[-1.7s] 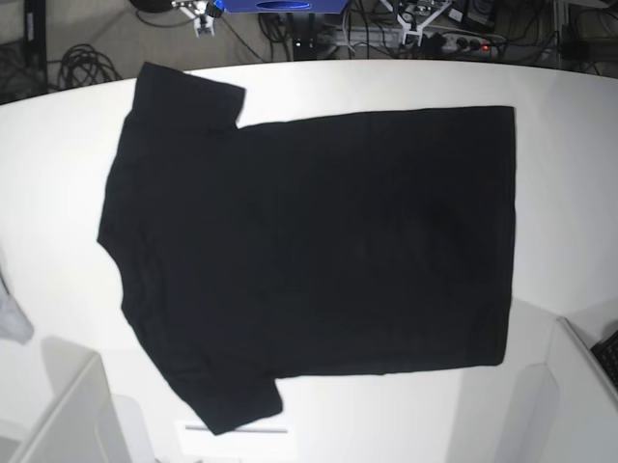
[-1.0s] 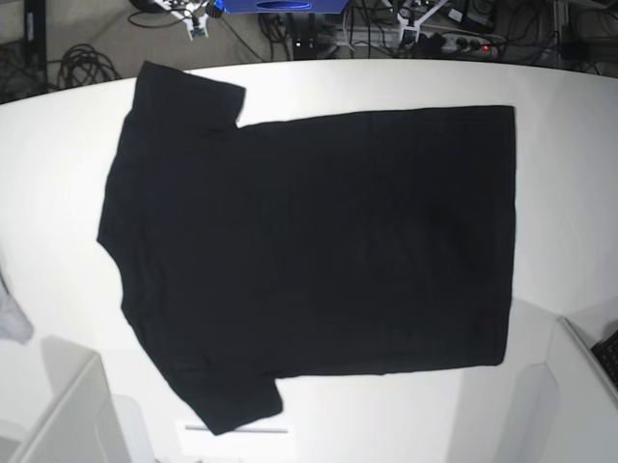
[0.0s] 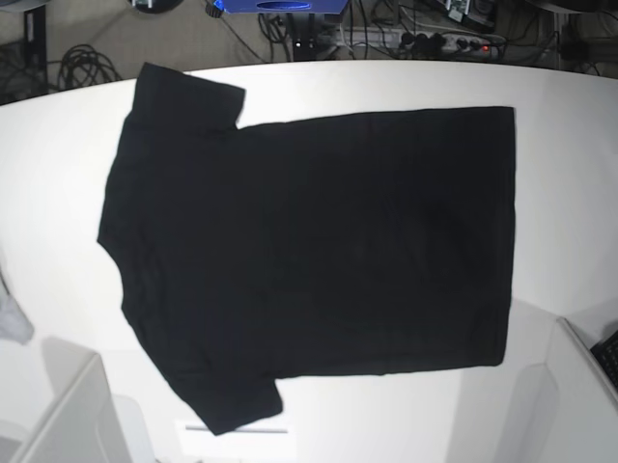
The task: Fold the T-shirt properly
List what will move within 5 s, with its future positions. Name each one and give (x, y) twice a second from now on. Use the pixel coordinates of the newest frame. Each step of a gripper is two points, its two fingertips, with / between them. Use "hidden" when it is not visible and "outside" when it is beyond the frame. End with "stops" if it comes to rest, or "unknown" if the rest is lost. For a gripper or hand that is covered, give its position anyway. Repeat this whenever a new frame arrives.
black T-shirt: (297, 245) (297, 245) (297, 245) (297, 245) (297, 245) (297, 245) (297, 245) (297, 245) (296, 242) (294, 232) (297, 233)
robot's left gripper: (450, 2)/(450, 2) (472, 35)/(472, 34) (481, 91)/(481, 91) (549, 108)/(541, 109) (541, 95)/(526, 100) (543, 100)/(527, 106) (534, 113)/(520, 120) (521, 124)/(508, 131) (498, 130)/(498, 130) (500, 111)/(499, 112) (504, 137)/(503, 137)
robot's right gripper: outside (95, 25)/(95, 25) (84, 125)/(83, 125) (124, 123)/(96, 119) (145, 111)/(119, 107) (161, 112)/(148, 111) (154, 109)/(153, 109) (154, 109)/(153, 109) (151, 109)/(150, 109) (139, 97)/(138, 97) (129, 136)/(128, 136)

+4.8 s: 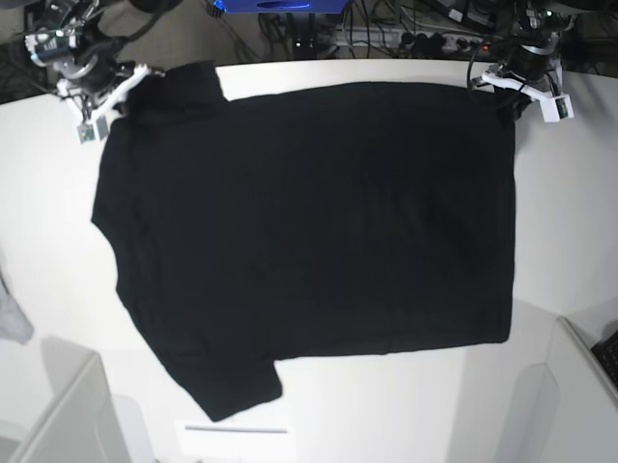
black T-shirt: (295, 225) (300, 245) (305, 264) (306, 265) (311, 273) stops
robot's left gripper: (504, 122)/(503, 122) (497, 161)/(496, 162) (504, 174)/(504, 175) (508, 170)/(507, 171) (532, 177)/(531, 178) (522, 207)/(521, 207) (520, 213)/(519, 214) (553, 229)/(524, 258) (578, 160)/(551, 183) (550, 168)/(528, 193) (539, 184)/(517, 209)
robot's right gripper: (133, 117)/(132, 117) (117, 170)/(115, 170) (134, 218)/(132, 218) (156, 231)/(155, 231) (168, 256)/(167, 256) (184, 259)/(183, 259) (178, 259)/(176, 259) (122, 261)/(108, 259) (103, 195)/(85, 185) (125, 191)/(113, 178) (125, 198)/(113, 185)

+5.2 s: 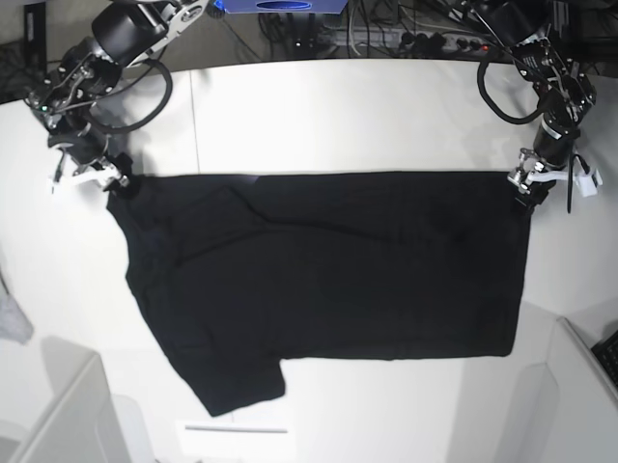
black T-shirt: (310, 273) (307, 249) (305, 224) (302, 200) (302, 191) (303, 186) stops
robot's left gripper: (537, 188)/(517, 214) (510, 197)/(509, 198) (512, 156)/(511, 157) (513, 123)/(511, 124) (514, 108)/(512, 108) (522, 103)/(510, 109) (590, 120)/(556, 139) (591, 172)/(591, 172) (600, 159)/(600, 159) stops
robot's right gripper: (125, 198)/(114, 185) (123, 189)/(121, 187) (107, 158)/(106, 157) (96, 119)/(95, 119) (93, 110)/(92, 110) (103, 107)/(88, 98) (66, 149)/(50, 141) (127, 257)/(107, 254) (165, 313)/(143, 308) (183, 314)/(161, 310) (172, 310)/(171, 310)

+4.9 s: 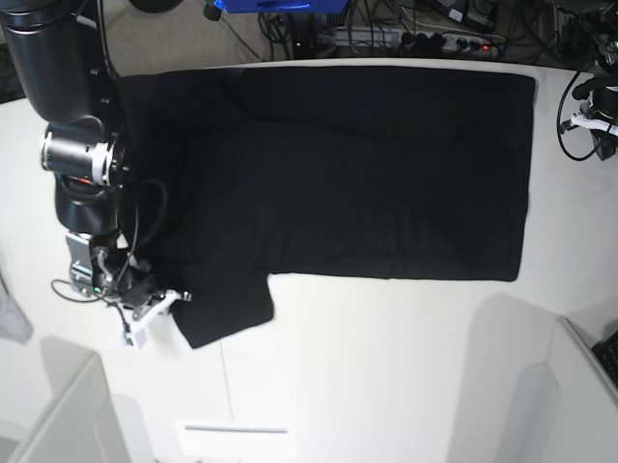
black T-shirt: (304, 182) (304, 182) (304, 182) (304, 182) (304, 183) (303, 183) (302, 183) (302, 181) (302, 177) (302, 169) (301, 157)
robot's left gripper: (600, 158)/(600, 158) (611, 189)/(570, 204) (563, 259)/(522, 272) (537, 287)/(493, 295) (522, 280)/(491, 287) (494, 283)/(492, 283) (496, 275)/(494, 275) (496, 268)/(494, 268) (495, 255)/(493, 255) (494, 243)/(492, 242) (517, 233)/(515, 233)
robot's right gripper: (179, 312)/(167, 310) (172, 310)/(172, 310) (172, 311)/(172, 311) (172, 311)/(171, 311) (172, 311)/(171, 311) (166, 312)/(166, 312) (153, 315)/(152, 315) (150, 290)/(150, 290) (147, 276)/(146, 276) (131, 256)/(131, 256) (123, 252)/(122, 252)

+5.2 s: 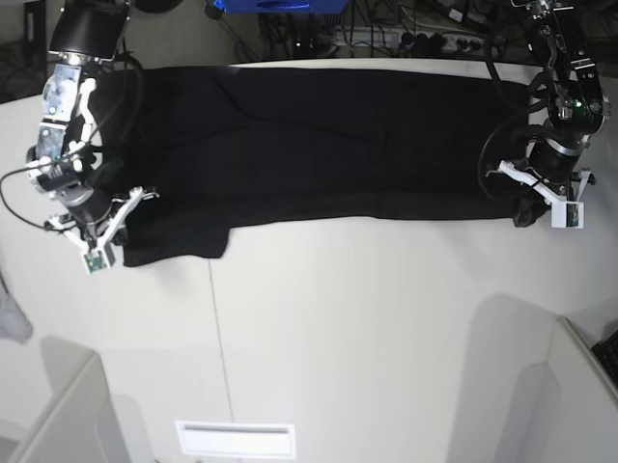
black T-shirt: (299, 150) (301, 143) (301, 139) (302, 137) (302, 134) (302, 130) stops
robot's left gripper: (518, 225)/(516, 225) (524, 206)/(522, 206) (527, 199)/(525, 199) (527, 198)/(525, 198) (526, 198)/(525, 198) (526, 198)/(524, 198) (524, 181)/(522, 181) (520, 158)/(519, 157) (521, 151)/(519, 150) (553, 156)/(507, 153) (501, 142)/(501, 142)
robot's right gripper: (125, 249)/(125, 249) (113, 235)/(112, 235) (106, 209)/(106, 209) (111, 197)/(110, 197) (101, 180)/(100, 180) (100, 157)/(99, 157) (115, 144)/(115, 144) (107, 143)/(107, 144) (107, 142)/(105, 142) (117, 146)/(98, 149) (140, 145)/(140, 145)

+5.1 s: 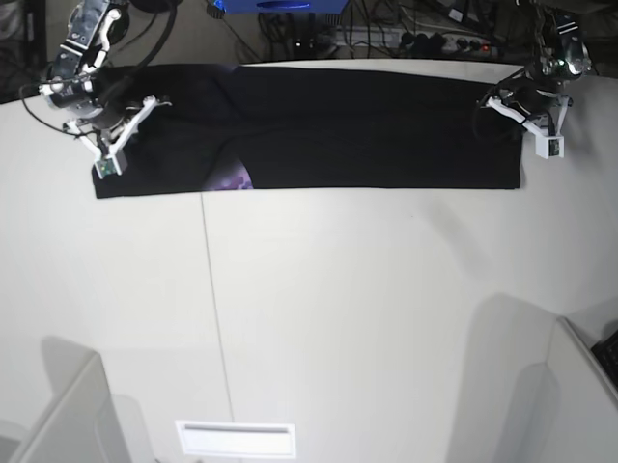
black T-shirt: (303, 128) (303, 178) (307, 189) (307, 189) (307, 189) (307, 189) (306, 189) (347, 183) (328, 185) (313, 187) (302, 190)
robot's left gripper: (502, 141)/(502, 141) (505, 179)/(505, 179) (546, 212)/(546, 212) (572, 174)/(530, 184) (550, 165)/(511, 174) (527, 178)/(488, 186) (498, 185)/(487, 188) (539, 171)/(537, 172) (495, 177)/(492, 176) (434, 181)/(430, 180) (384, 195)/(380, 195)
robot's right gripper: (141, 145)/(141, 145) (145, 197)/(144, 197) (134, 229)/(134, 229) (140, 214)/(140, 214) (143, 203)/(143, 204) (144, 200)/(143, 200) (145, 199)/(144, 199) (150, 202)/(150, 202) (165, 202)/(165, 202) stops

